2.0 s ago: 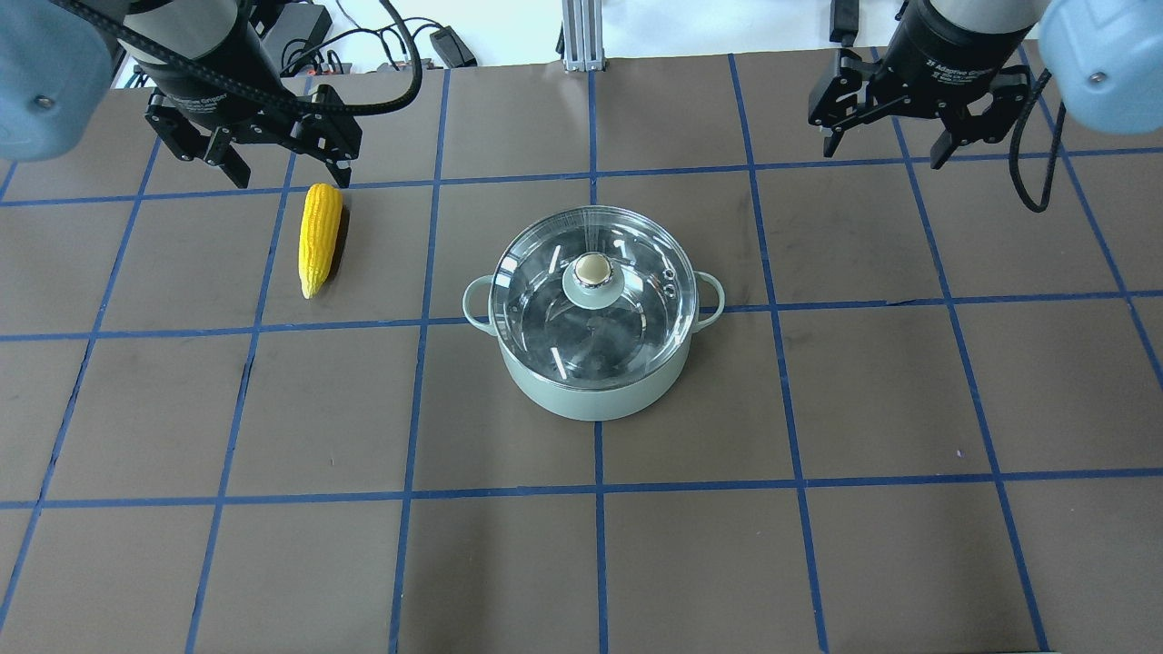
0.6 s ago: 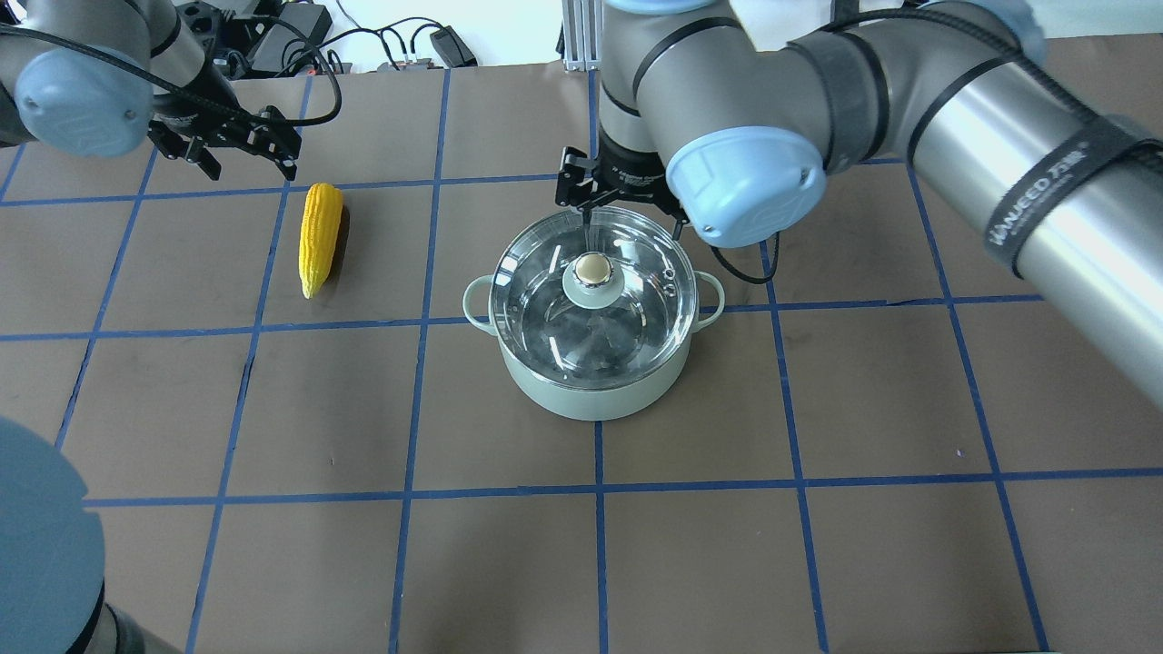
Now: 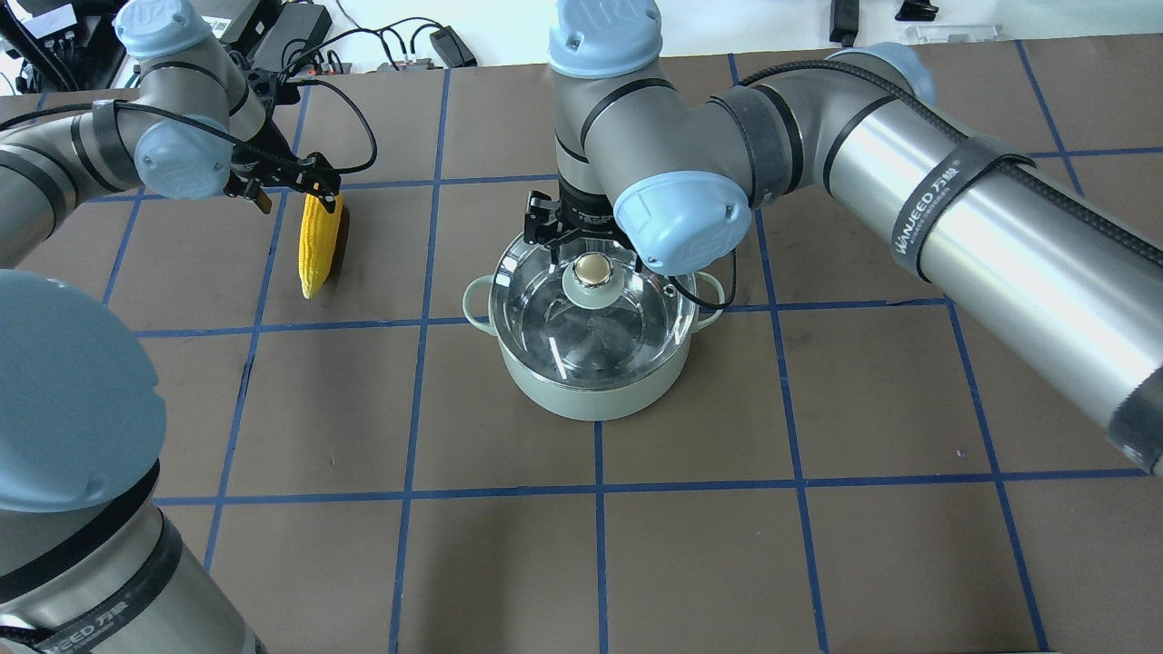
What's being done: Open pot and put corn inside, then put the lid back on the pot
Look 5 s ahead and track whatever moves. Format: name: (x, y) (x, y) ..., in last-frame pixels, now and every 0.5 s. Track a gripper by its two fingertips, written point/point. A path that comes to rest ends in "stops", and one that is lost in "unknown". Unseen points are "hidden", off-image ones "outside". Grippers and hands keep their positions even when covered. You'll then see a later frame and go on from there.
yellow corn cob: (320, 238) (320, 238) (313, 237) (302, 221) (375, 204) (495, 226) (561, 271) (575, 301) (584, 314) stops
glass pot lid with knob: (594, 296) (594, 296) (594, 294) (611, 264) (725, 216) (857, 216) (882, 246) (884, 249) (879, 252) (868, 254) (832, 257)
robot's left gripper: (272, 208)/(330, 207) (291, 223)/(344, 222) (307, 228)/(335, 227) (289, 211)/(319, 208) (366, 182)/(391, 178) (489, 198)/(516, 194) (549, 251)/(576, 249) (563, 285)/(589, 283) (567, 283)/(604, 281) (541, 270)/(613, 268) (485, 202)/(562, 199)
robot's right gripper: (563, 260)/(639, 267) (570, 265)/(623, 270) (577, 265)/(614, 269) (587, 231)/(625, 235) (712, 172)/(753, 175) (842, 175)/(887, 173) (866, 204)/(915, 202) (868, 207)/(917, 205) (868, 206)/(917, 204) (866, 207)/(914, 205) (820, 215)/(867, 214)

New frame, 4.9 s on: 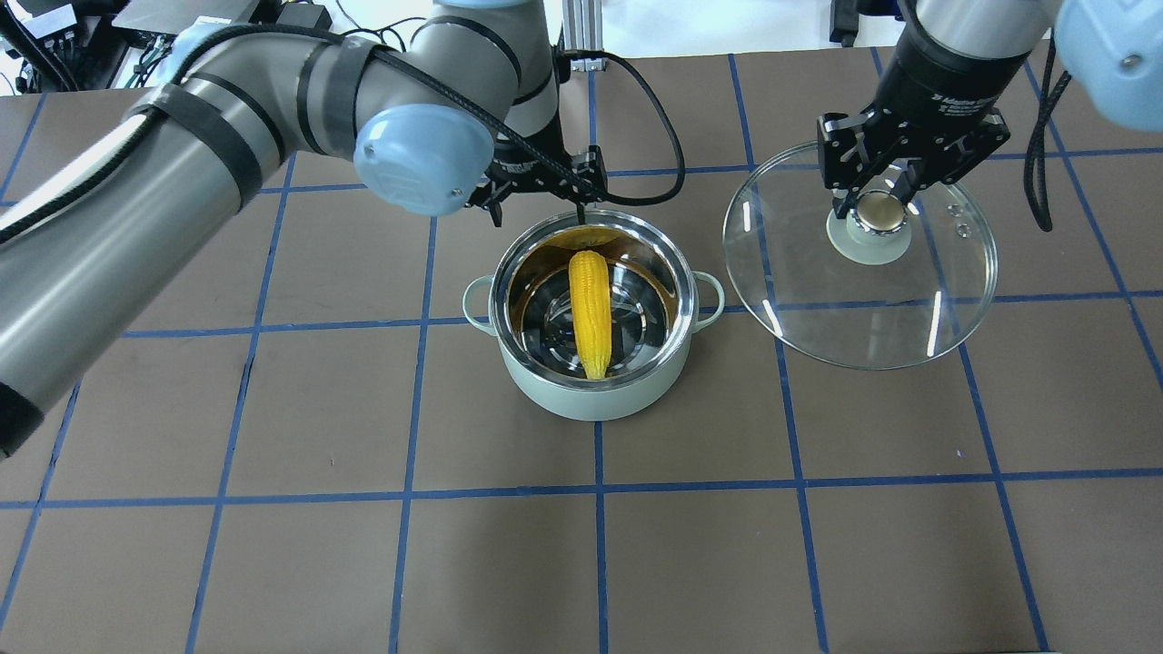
glass pot lid with knob: (860, 256) (692, 264) (603, 286) (598, 292) stops
robot's left gripper: (501, 219)/(577, 215) (356, 141)/(438, 139) (283, 130)/(371, 131) (289, 172)/(377, 173) (310, 194)/(396, 193) stops
robot's right gripper: (841, 212)/(889, 211) (676, 223)/(720, 221) (583, 248)/(622, 245) (579, 265)/(617, 262) (575, 267)/(612, 264) (574, 269)/(611, 266) (574, 266)/(612, 263) (560, 261)/(629, 255) (566, 226)/(651, 220) (595, 224)/(687, 216) (712, 182)/(807, 174)

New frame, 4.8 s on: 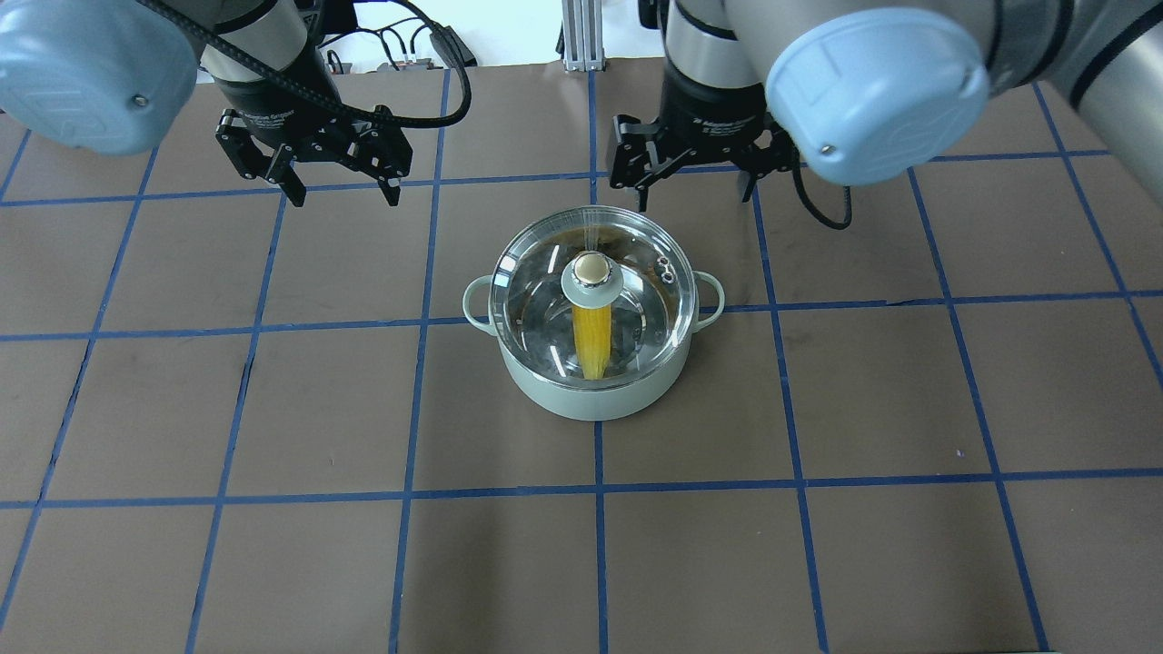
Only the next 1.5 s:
robot's right gripper: (645, 206)/(738, 197) (801, 167)/(900, 160) (820, 173)/(919, 165) (818, 174)/(917, 166)

